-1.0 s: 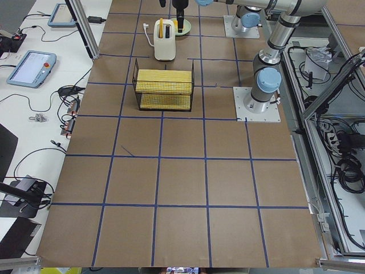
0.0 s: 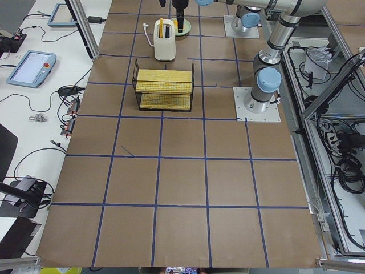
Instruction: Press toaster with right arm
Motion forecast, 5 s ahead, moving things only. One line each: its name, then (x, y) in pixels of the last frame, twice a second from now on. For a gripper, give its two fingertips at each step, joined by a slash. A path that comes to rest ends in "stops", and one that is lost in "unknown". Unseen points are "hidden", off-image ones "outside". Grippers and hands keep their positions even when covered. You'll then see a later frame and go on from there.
left gripper: (162, 7)/(164, 7) (162, 7)/(164, 7) (162, 7)/(164, 7) (162, 8)/(163, 8) (161, 12)/(163, 12) (161, 16)/(163, 16) (161, 18)/(163, 18) (162, 18)/(163, 18) (162, 19)/(163, 19) stops

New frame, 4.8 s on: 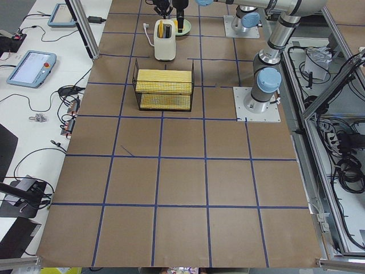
left gripper: (164, 21)/(165, 21) (164, 22)/(165, 22) (163, 24)/(164, 24) (163, 25)/(164, 25) (163, 26)/(164, 26) (163, 26)/(164, 26) (162, 25)/(163, 25) (162, 19)/(163, 19) (162, 9)/(163, 9) stops

